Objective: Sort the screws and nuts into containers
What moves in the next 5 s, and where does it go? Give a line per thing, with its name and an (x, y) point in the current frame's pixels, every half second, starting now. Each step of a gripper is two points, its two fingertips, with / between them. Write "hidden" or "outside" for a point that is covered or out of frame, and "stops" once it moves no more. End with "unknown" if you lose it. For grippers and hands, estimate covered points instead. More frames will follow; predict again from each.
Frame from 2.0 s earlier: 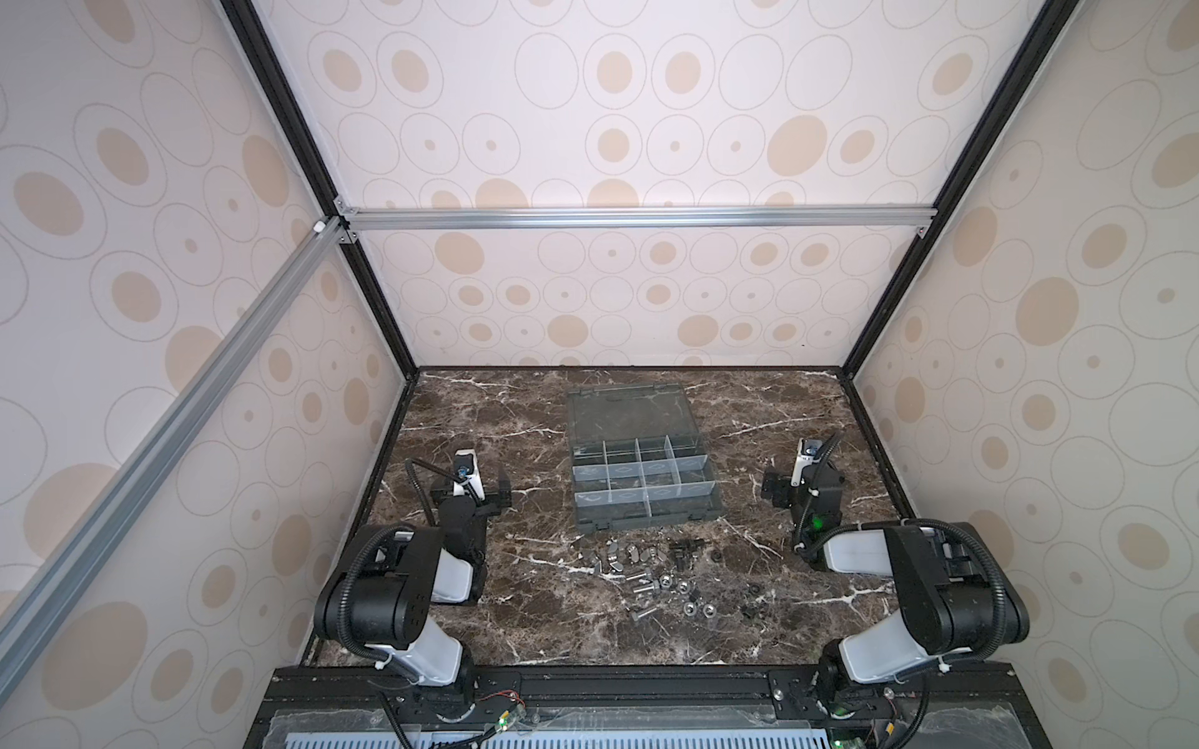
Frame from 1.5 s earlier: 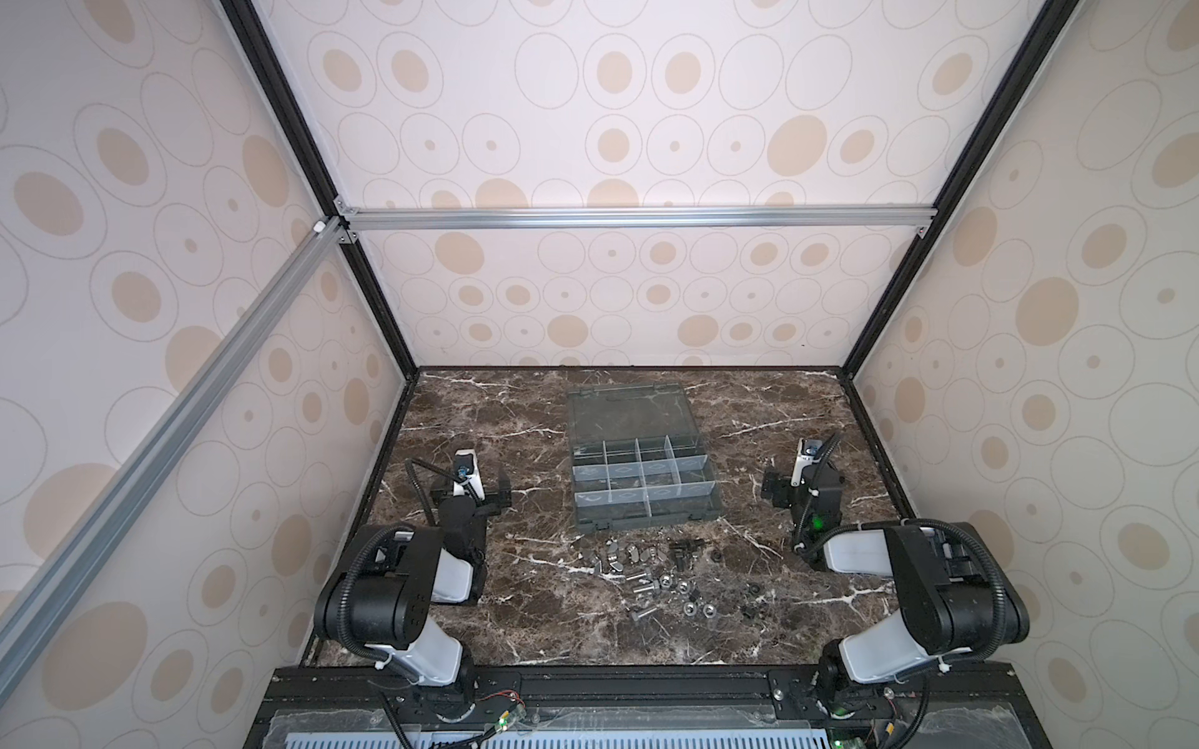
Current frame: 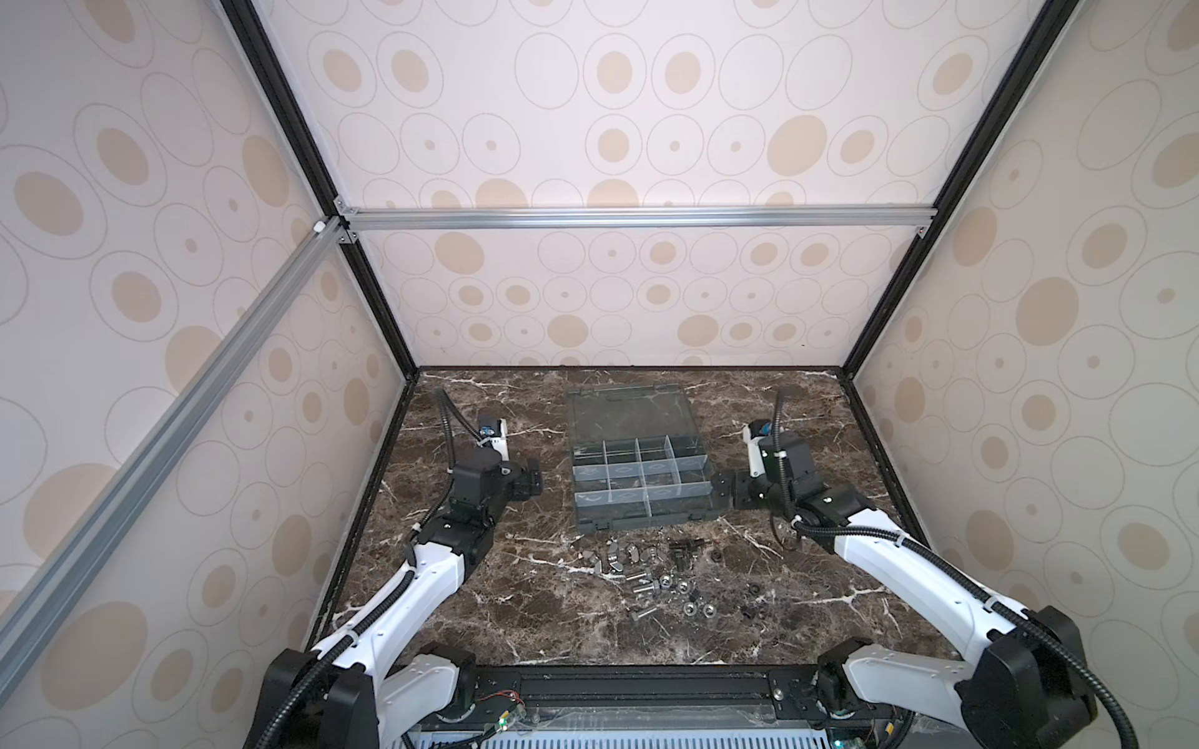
robot's left gripper: (495, 459)/(539, 456) (537, 511)/(572, 510) (577, 551)/(605, 549) (584, 569)/(606, 562) (594, 564)/(613, 558) (588, 562)/(606, 556) (591, 564)/(610, 563) (596, 563)/(609, 564) (598, 563)/(605, 563) (604, 545)/(611, 546) (611, 506)/(617, 506)
robot's right gripper: (714, 478)/(759, 475) (690, 539)/(734, 529) (689, 547)/(734, 538) (685, 555)/(729, 546) (686, 558)/(731, 549) (688, 562)/(732, 553) (690, 561)/(734, 555) (692, 563)/(736, 558) stops

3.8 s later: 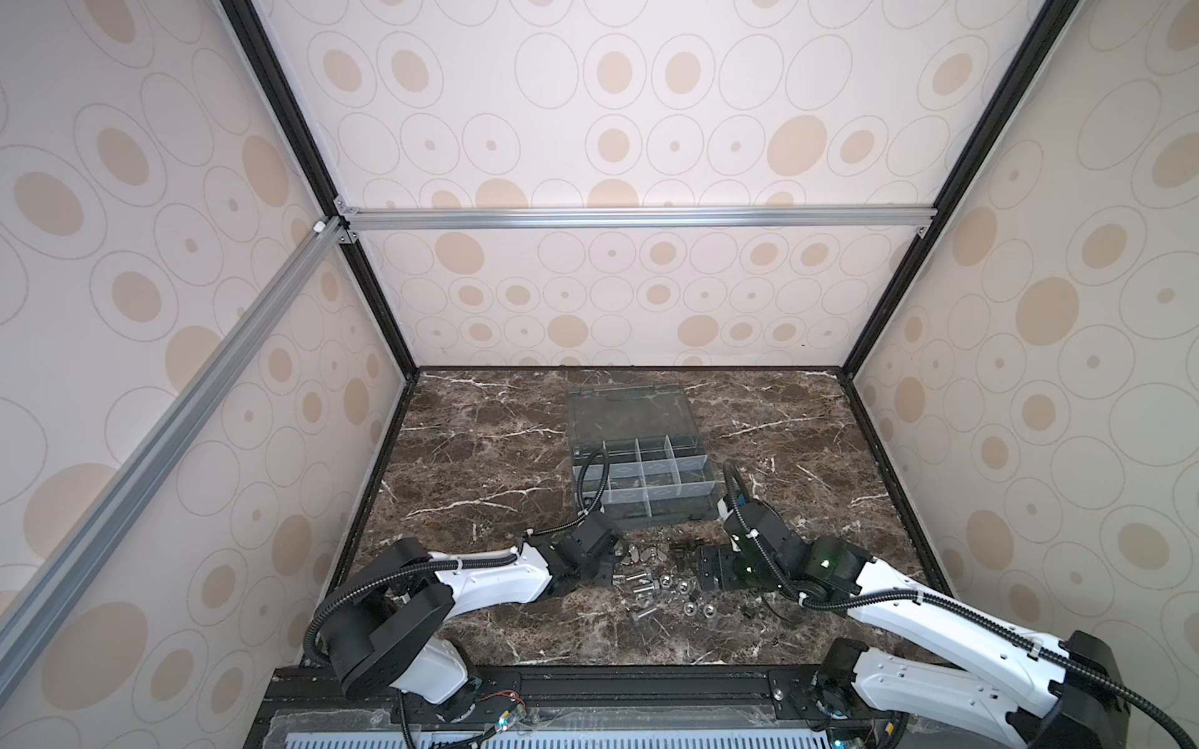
silver metal fastener: (616, 547) hidden hidden hidden hidden hidden (592, 504) (592, 504) (592, 504) (592, 504) hidden
robot's left gripper: (598, 563)/(606, 564) (597, 561)/(603, 562) (618, 510)/(624, 511) (603, 500)/(609, 500) (592, 501)/(607, 501) (586, 501)/(608, 501) (571, 517)/(594, 516) (564, 525)/(589, 523) (557, 535)/(582, 533) (550, 544)/(576, 542) (546, 550)/(573, 547)
robot's right gripper: (692, 563)/(736, 558) (694, 563)/(738, 557) (698, 562)/(742, 557) (703, 565)/(747, 560) (702, 565)/(747, 560) (701, 565)/(745, 559) (672, 563)/(715, 554) (651, 562)/(691, 551) (624, 569)/(657, 556) (622, 569)/(646, 559) (608, 560)/(625, 553)

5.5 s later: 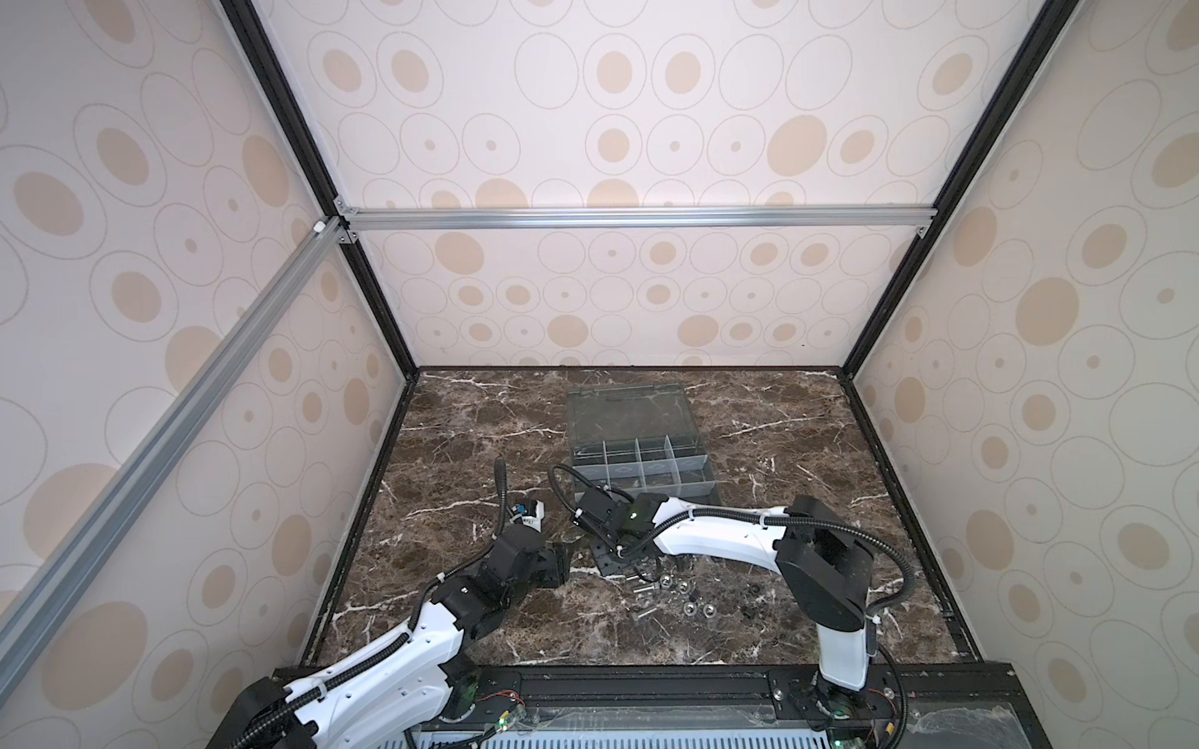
robot's left gripper: (545, 551)/(572, 548) (545, 551)/(572, 549) (546, 552)/(572, 549) (546, 552)/(572, 549) (545, 551)/(572, 548) (545, 554)/(570, 549) (545, 554)/(571, 549) (548, 556)/(572, 551) (569, 556)/(592, 554) (597, 552)/(620, 552) (618, 550)/(639, 550)
robot's right gripper: (606, 558)/(619, 552) (611, 556)/(622, 550) (614, 556)/(619, 553) (611, 553)/(617, 550) (597, 503)/(602, 500) (603, 503)/(609, 500) (599, 505)/(613, 498) (609, 505)/(624, 498) (658, 518)/(675, 512) (675, 522)/(692, 517) (683, 526)/(700, 522)

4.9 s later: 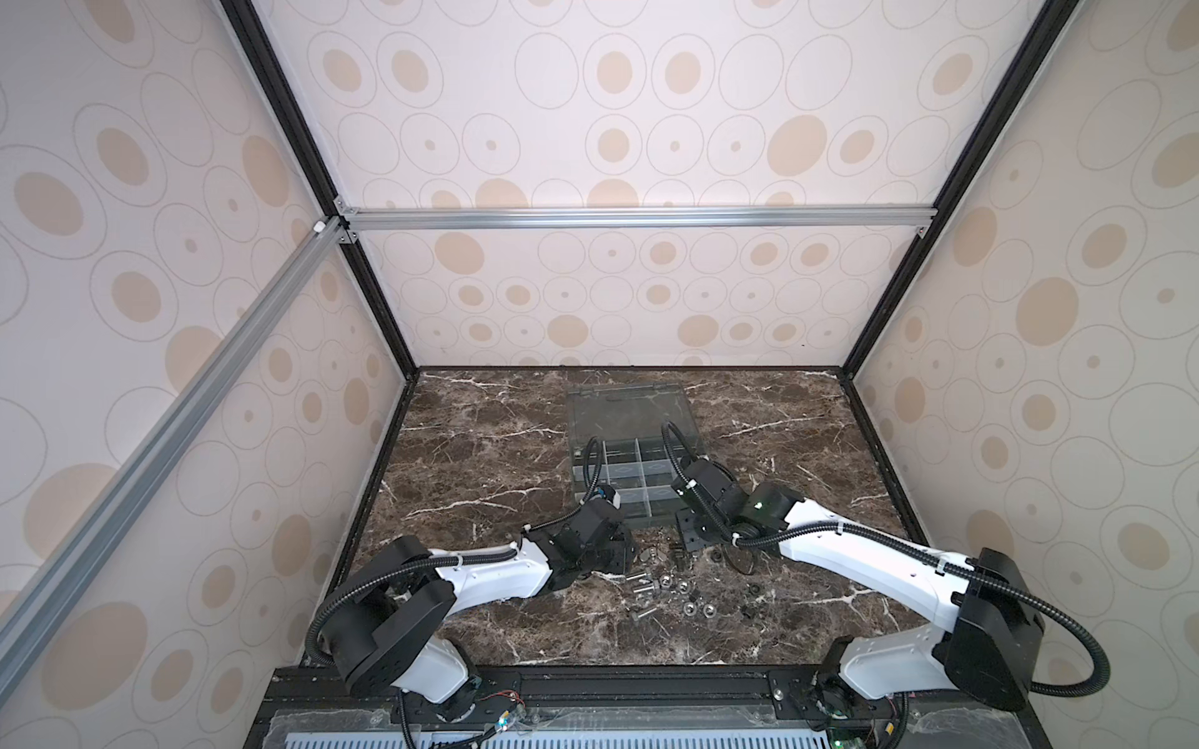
robot's left gripper: (616, 550)/(637, 550) (627, 548)/(645, 548) (627, 552)/(642, 553) (632, 546)/(646, 547) (627, 547)/(639, 548) (623, 550)/(635, 551) (619, 553)/(632, 555) (622, 553)/(629, 554) (622, 548)/(629, 549) (631, 512)/(638, 513) (614, 502)/(622, 503)

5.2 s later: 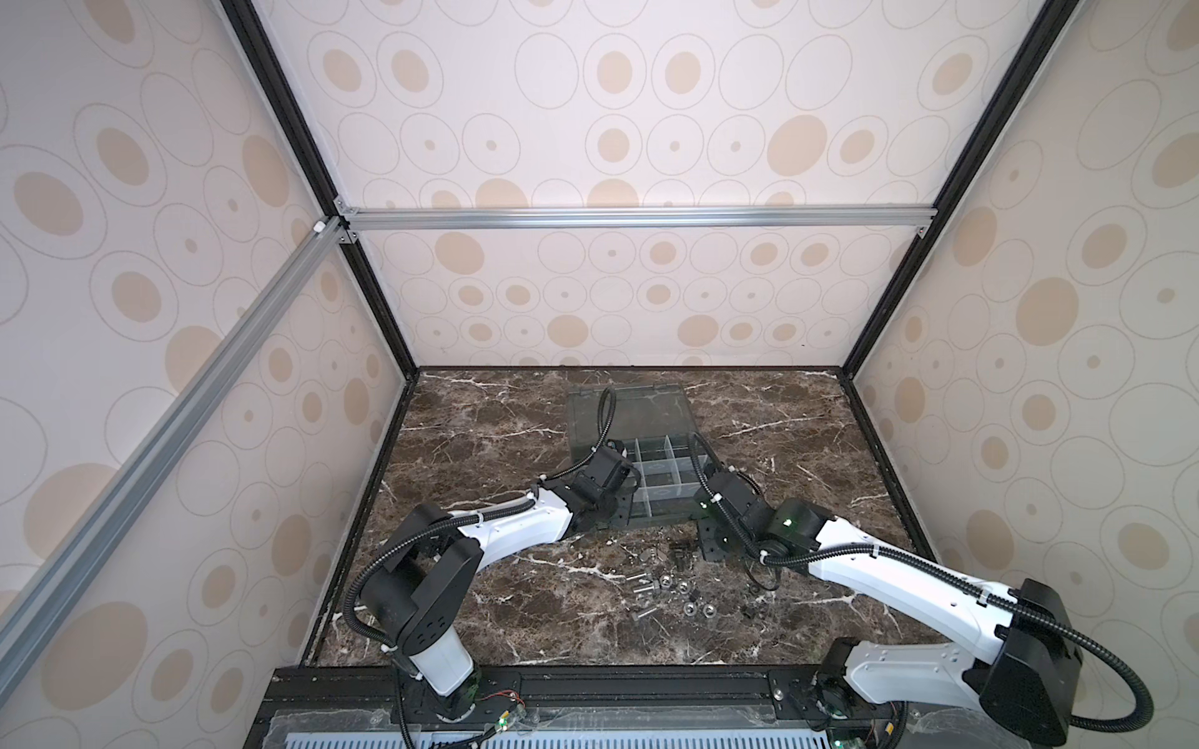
robot's left gripper: (611, 500)/(627, 502) (595, 494)/(617, 496) (567, 526)/(590, 526) (555, 536)/(579, 534) (549, 543)/(573, 540) stops
robot's right gripper: (701, 533)/(719, 529) (698, 537)/(715, 533) (675, 542)/(691, 537) (664, 548)/(679, 541) (656, 557)/(670, 549) (650, 562)/(664, 553) (648, 558)/(661, 549) (650, 560)/(662, 550) (649, 555)/(656, 549) (649, 554)/(654, 550) (617, 504)/(622, 501)

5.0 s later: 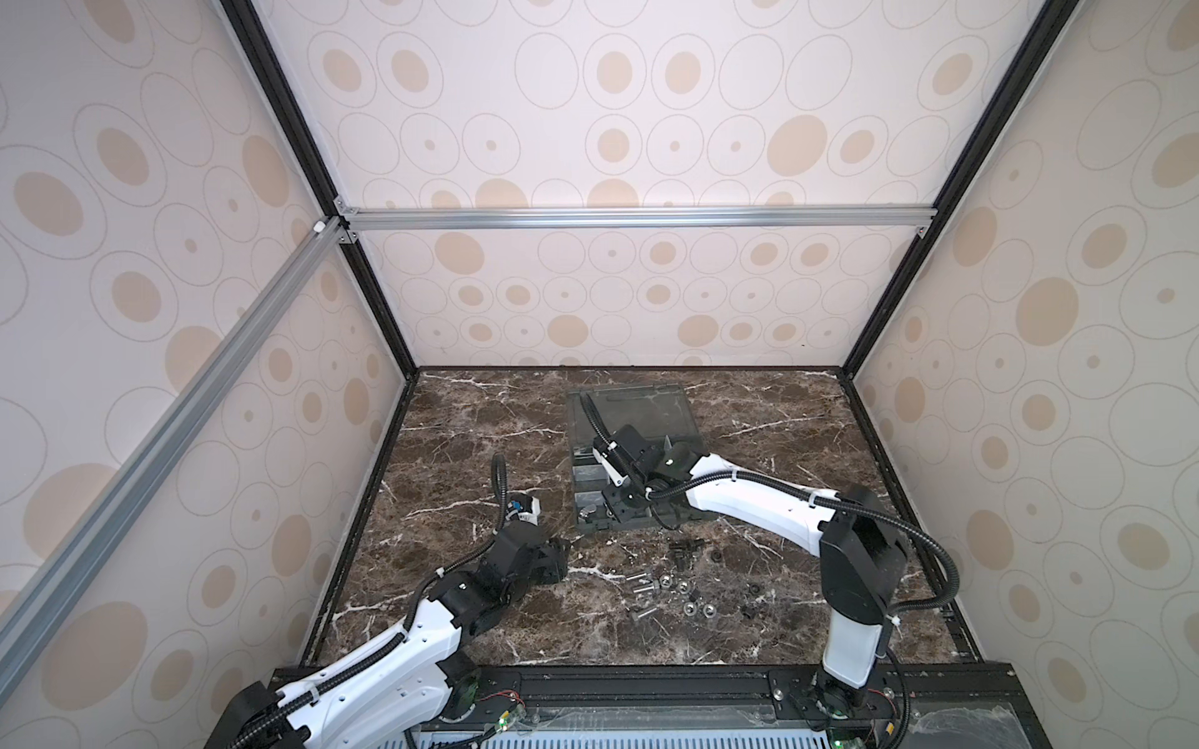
robot's left gripper: (544, 549)/(569, 545) (544, 552)/(568, 547) (544, 551)/(568, 546) (546, 553)/(570, 548) (554, 555)/(577, 551) (563, 562)/(586, 559) (581, 565)/(604, 564) (595, 566)/(618, 566) (613, 570)/(640, 572) (621, 572)/(652, 574) (621, 575)/(653, 575)
robot's right gripper: (615, 502)/(620, 499) (614, 509)/(625, 503) (615, 506)/(628, 498) (635, 515)/(648, 508) (649, 526)/(663, 520) (655, 531)/(669, 525) (660, 533)/(674, 527) (667, 536)/(681, 531) (675, 540)/(689, 535) stops

